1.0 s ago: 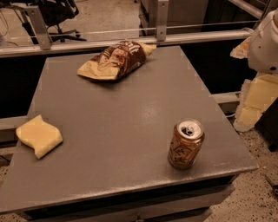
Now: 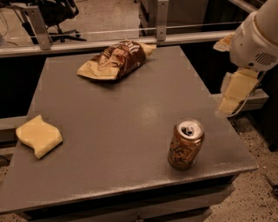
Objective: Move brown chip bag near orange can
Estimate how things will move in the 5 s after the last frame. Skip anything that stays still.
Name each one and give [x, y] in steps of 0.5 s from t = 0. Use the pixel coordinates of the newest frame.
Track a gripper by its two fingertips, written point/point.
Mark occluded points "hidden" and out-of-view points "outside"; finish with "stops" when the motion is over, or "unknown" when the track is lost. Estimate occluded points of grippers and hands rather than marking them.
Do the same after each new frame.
brown chip bag: [117, 61] [117, 61] [117, 61] [117, 61] [117, 61] [117, 60] [118, 59] [127, 53] [137, 48] [152, 58] [169, 76]
robot gripper with yellow fingers: [220, 115]/[215, 47] [178, 90]/[176, 28] [147, 77]/[148, 21] [125, 72]/[129, 21] [117, 72]/[122, 32] [114, 70]/[118, 41] [116, 62]/[116, 49] [126, 51]/[126, 40] [137, 41]/[137, 32] [151, 50]/[152, 42] [165, 68]/[168, 61]

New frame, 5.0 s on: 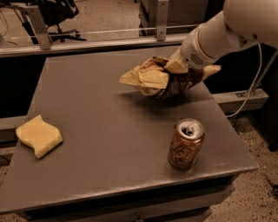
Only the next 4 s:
brown chip bag: [169, 76] [178, 86] [181, 92] [181, 95] [181, 97] [182, 99] [182, 100] [181, 101] [181, 101]
robot gripper with yellow fingers: [165, 68]/[168, 61] [175, 81]/[178, 73] [180, 89]/[183, 81] [183, 95]/[185, 85] [184, 97]/[186, 88] [184, 99]/[187, 89] [184, 100]/[187, 90] [187, 110]/[200, 64] [200, 102]/[220, 46]

